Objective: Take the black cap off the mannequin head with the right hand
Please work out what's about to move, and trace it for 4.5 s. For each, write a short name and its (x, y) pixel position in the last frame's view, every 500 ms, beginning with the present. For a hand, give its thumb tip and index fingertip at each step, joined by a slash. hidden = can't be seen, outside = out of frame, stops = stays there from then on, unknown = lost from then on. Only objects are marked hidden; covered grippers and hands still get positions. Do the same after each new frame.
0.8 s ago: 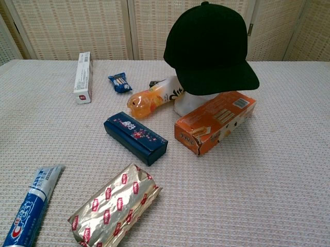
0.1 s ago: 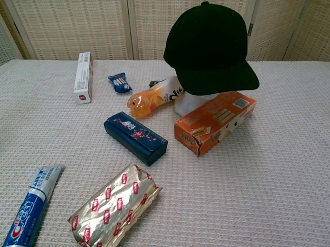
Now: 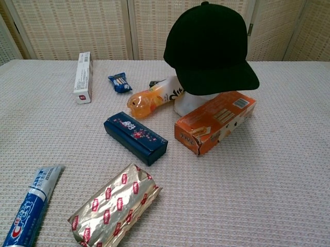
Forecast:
black baseball cap: (209, 49) (209, 49) (209, 49) (206, 44) (209, 28) (224, 15) (264, 23) (294, 60) (292, 92) (290, 105)
right robot hand: outside (278, 103)/(274, 74) (236, 95)/(235, 74) (228, 79)/(225, 65) (235, 33)/(232, 24) (239, 6)/(236, 0) outside outside (321, 101)/(313, 49) outside

